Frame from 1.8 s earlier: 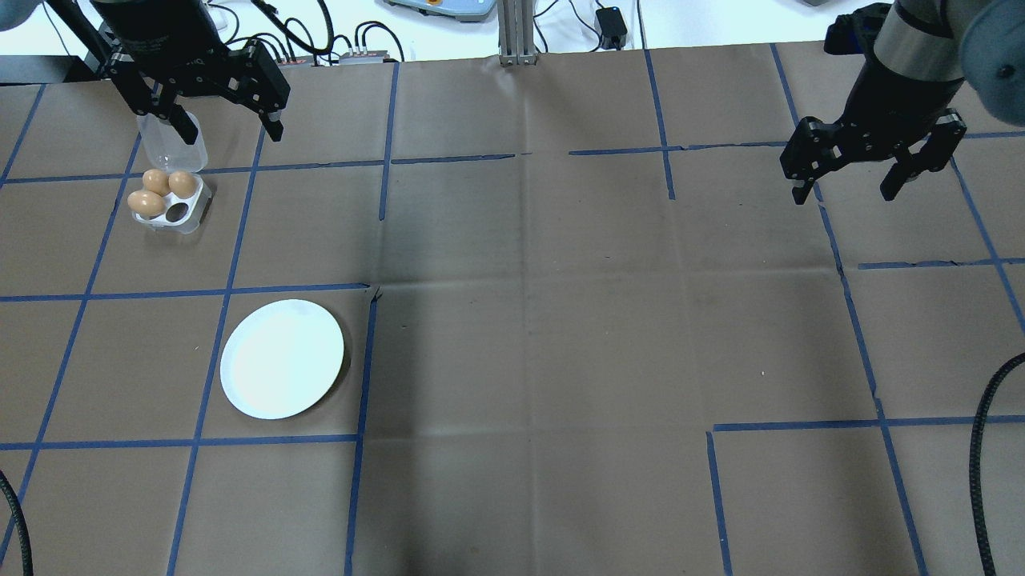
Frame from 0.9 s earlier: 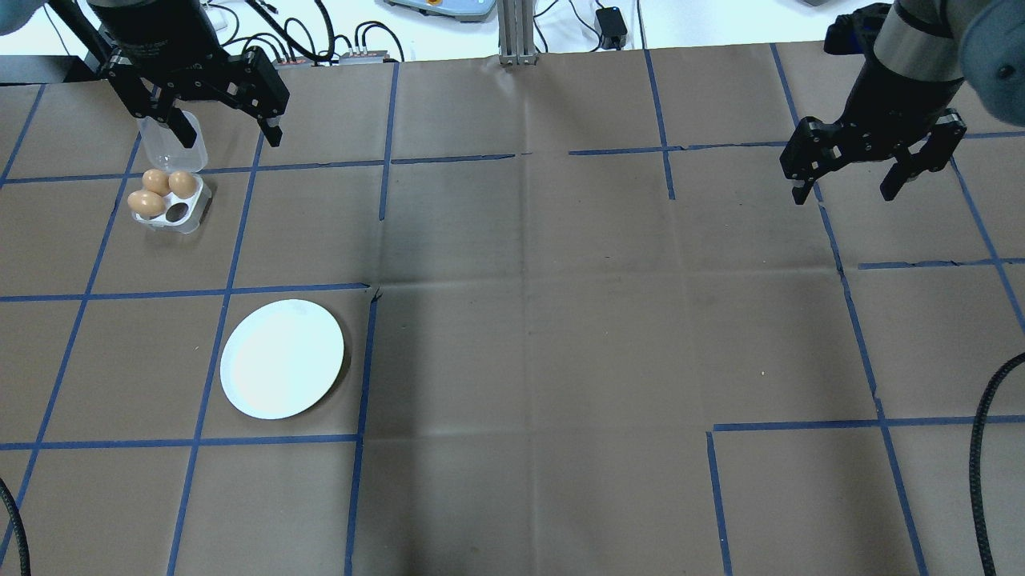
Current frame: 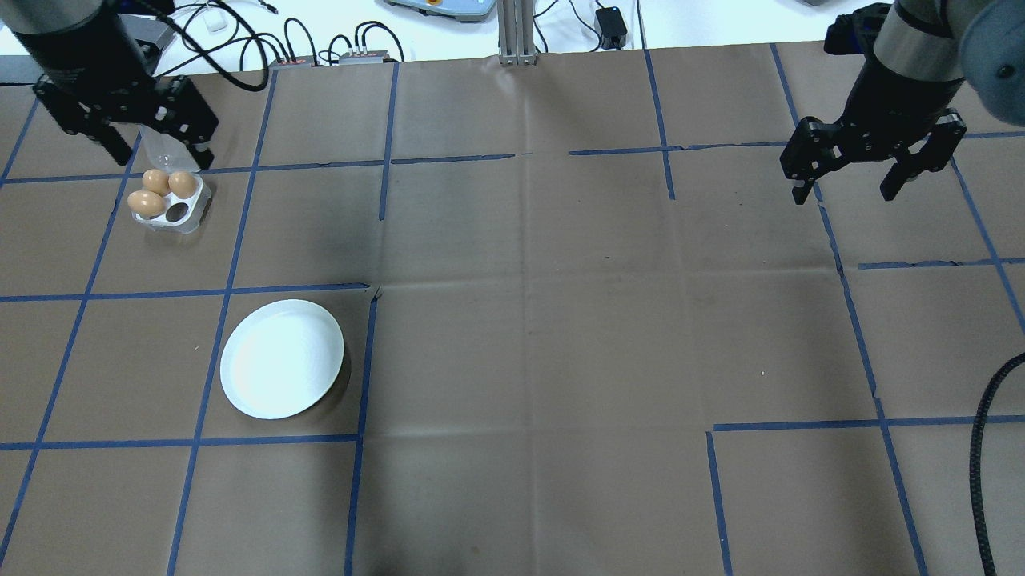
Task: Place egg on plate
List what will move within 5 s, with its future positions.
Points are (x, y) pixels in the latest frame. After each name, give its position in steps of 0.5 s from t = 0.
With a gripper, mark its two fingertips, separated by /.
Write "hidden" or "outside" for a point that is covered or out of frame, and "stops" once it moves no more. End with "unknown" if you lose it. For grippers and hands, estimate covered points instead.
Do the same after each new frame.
robot's left gripper: (112, 163)/(188, 167) (35, 179)/(104, 179) (60, 189)/(118, 192) (86, 210)/(140, 210) (104, 212)/(156, 211) (116, 210)/(165, 209) (120, 206)/(170, 204) (124, 201)/(171, 200) (125, 202)/(171, 202) (132, 207)/(168, 207) (142, 210)/(160, 210)

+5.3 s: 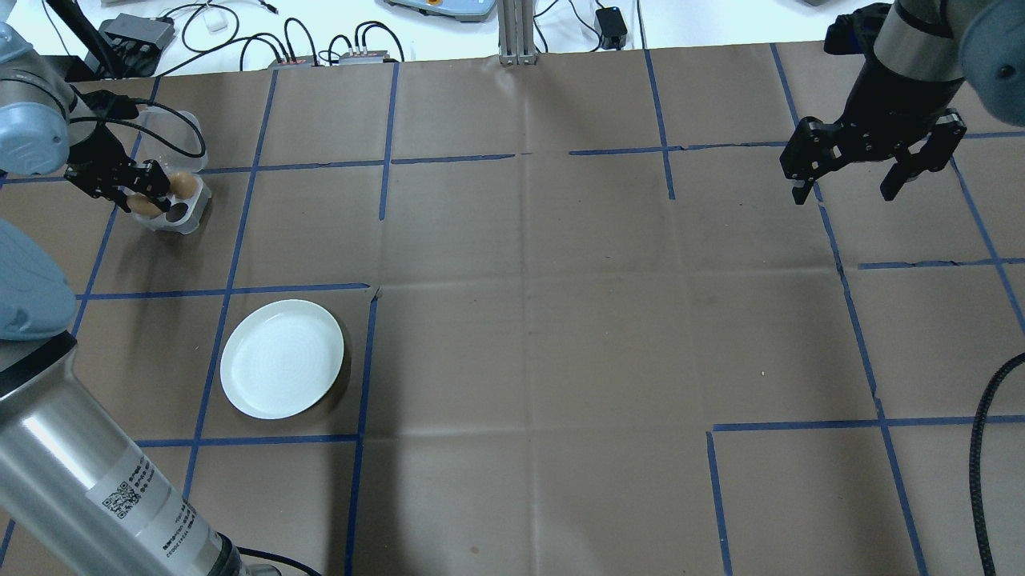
brown egg: (144, 205) (139, 199) (135, 206) (219, 298) (258, 331) (282, 320) stops
robot's left gripper: (140, 208)/(157, 208) (134, 206)/(151, 205) (154, 233)/(174, 230) (216, 307)/(233, 302) (243, 345)/(284, 330) (246, 340)/(300, 320) (164, 273)/(222, 269) (106, 204)/(149, 226) (119, 168)/(139, 204) (141, 157)/(146, 198) (154, 152)/(154, 193)

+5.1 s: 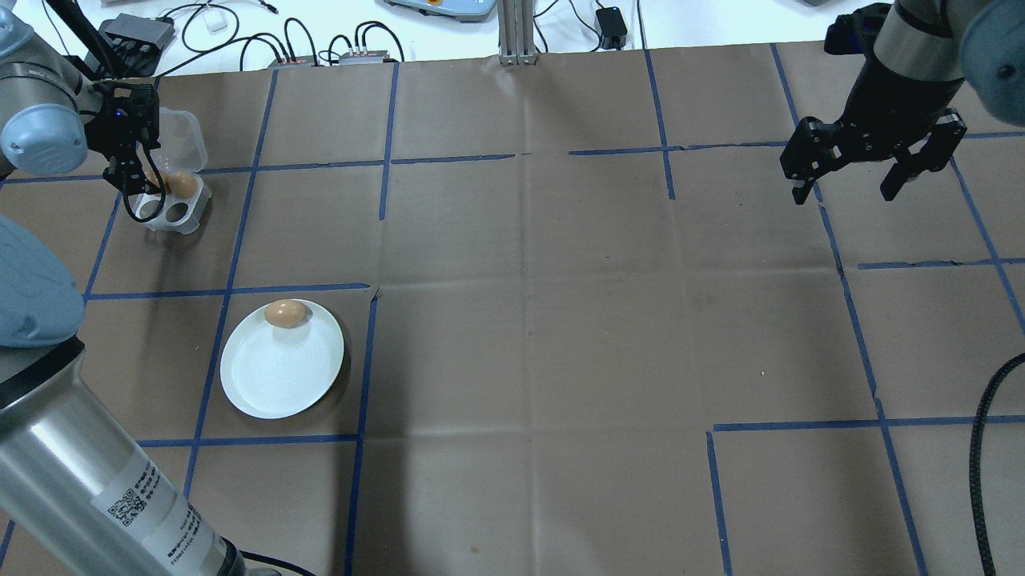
brown egg: (155, 182) (155, 182) (158, 182) (159, 180) (153, 177) (145, 180) (169, 224) (229, 297) (268, 358) (237, 368) (237, 368)
robot's left gripper: (155, 150)/(155, 191) (158, 157)/(157, 197) (159, 171)/(159, 200) (161, 182)/(161, 189) (155, 180)/(155, 180) (146, 191)/(146, 192) (199, 260)/(200, 261) (228, 325)/(264, 347) (227, 320)/(270, 337) (174, 242)/(228, 245) (148, 195)/(201, 187)

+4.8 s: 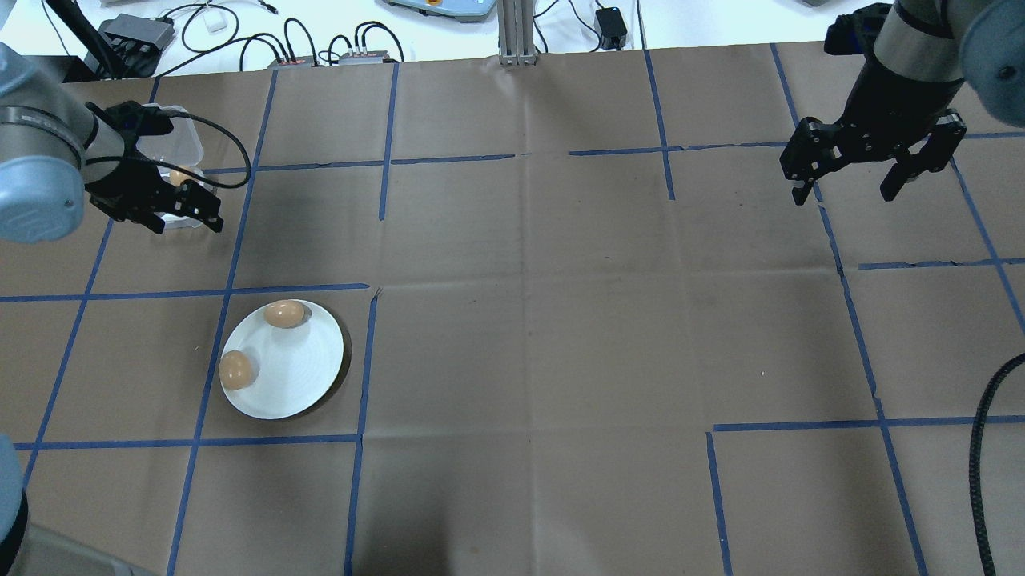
brown egg: (184, 179) (184, 179) (184, 179) (184, 179) (184, 179) (179, 181) (178, 182) (169, 176) (212, 234) (266, 316) (288, 344)
robot's left gripper: (150, 203)/(204, 197) (151, 184)/(202, 174) (154, 182)/(201, 173) (159, 185)/(200, 177) (165, 183)/(195, 178) (178, 184)/(186, 182) (179, 182)/(179, 182) (173, 180)/(173, 180) (210, 234)/(210, 234) (266, 321)/(266, 321) (265, 356)/(306, 333)

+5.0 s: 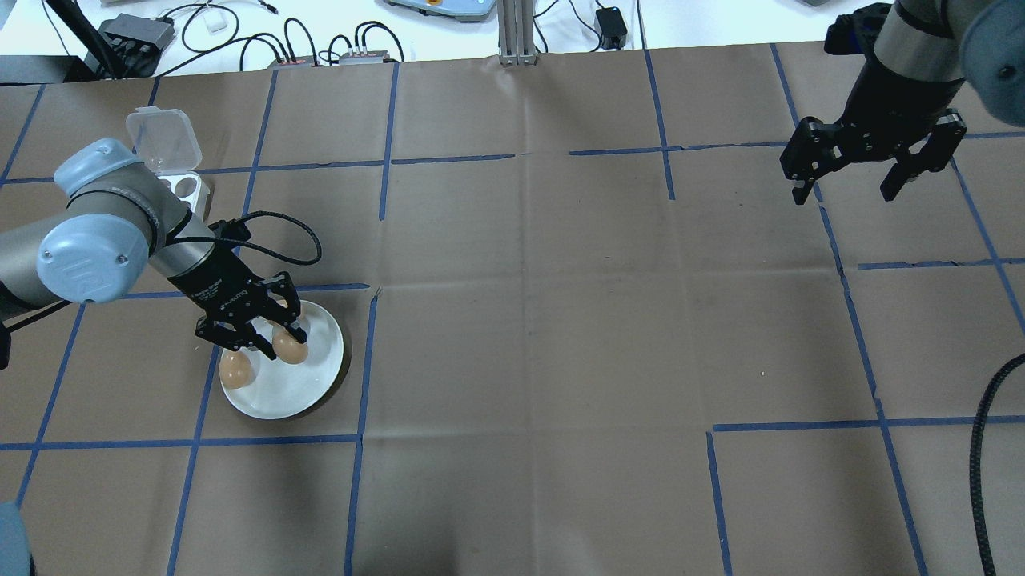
brown egg: (288, 344) (296, 339) (301, 336) (308, 336) (324, 339) stops
robot's left gripper: (265, 356)/(306, 334) (252, 343)/(304, 315) (208, 272)/(268, 245) (224, 204)/(295, 192) (254, 172)/(327, 171) stops

